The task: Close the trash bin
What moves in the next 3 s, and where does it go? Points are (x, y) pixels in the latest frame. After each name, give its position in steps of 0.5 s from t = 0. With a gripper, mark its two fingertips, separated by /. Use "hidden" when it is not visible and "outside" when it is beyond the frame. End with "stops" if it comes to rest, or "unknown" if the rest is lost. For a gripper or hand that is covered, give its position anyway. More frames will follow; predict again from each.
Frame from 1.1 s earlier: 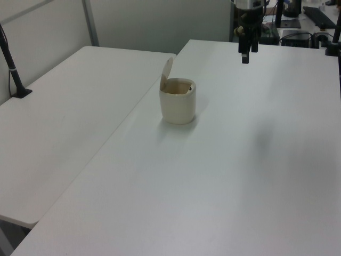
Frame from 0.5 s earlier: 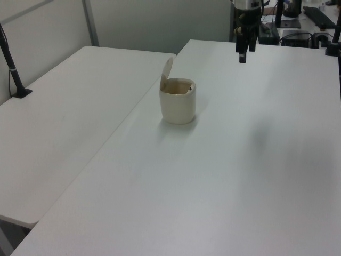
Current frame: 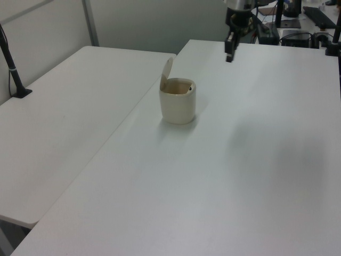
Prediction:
cream trash bin lid: (167, 74) (167, 74) (167, 74) (168, 74) (175, 83) (177, 86) (177, 86)
gripper: (232, 60)/(230, 63) (190, 55)/(190, 55) (161, 47)/(161, 47) (164, 61)/(164, 61) (180, 79)/(180, 79) (184, 86)/(184, 86) (192, 79)/(190, 81)

